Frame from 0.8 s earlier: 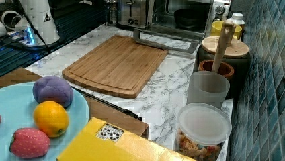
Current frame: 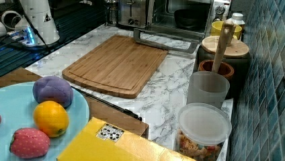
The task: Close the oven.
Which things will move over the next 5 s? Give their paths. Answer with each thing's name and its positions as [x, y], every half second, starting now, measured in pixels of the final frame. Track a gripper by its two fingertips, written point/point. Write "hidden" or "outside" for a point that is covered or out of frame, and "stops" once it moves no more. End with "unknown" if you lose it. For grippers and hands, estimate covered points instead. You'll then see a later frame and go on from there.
toaster oven glass door: [169, 37] [169, 37] [169, 37] [169, 37] [169, 37] [169, 37] [169, 37] [170, 36] [171, 31] [172, 26] [174, 23]
robot gripper: outside outside [136, 37]/[152, 43] [136, 37]/[151, 43] [137, 37]/[150, 43] [137, 38]/[150, 43] [138, 38]/[151, 43] [140, 34]/[151, 39] [143, 24]/[157, 32] [147, 14]/[163, 26] outside

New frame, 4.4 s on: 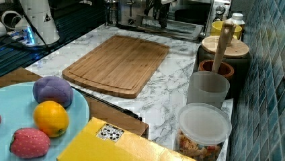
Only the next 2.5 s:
toaster oven glass door: [171, 27] [174, 23] [176, 20] [179, 16] stops

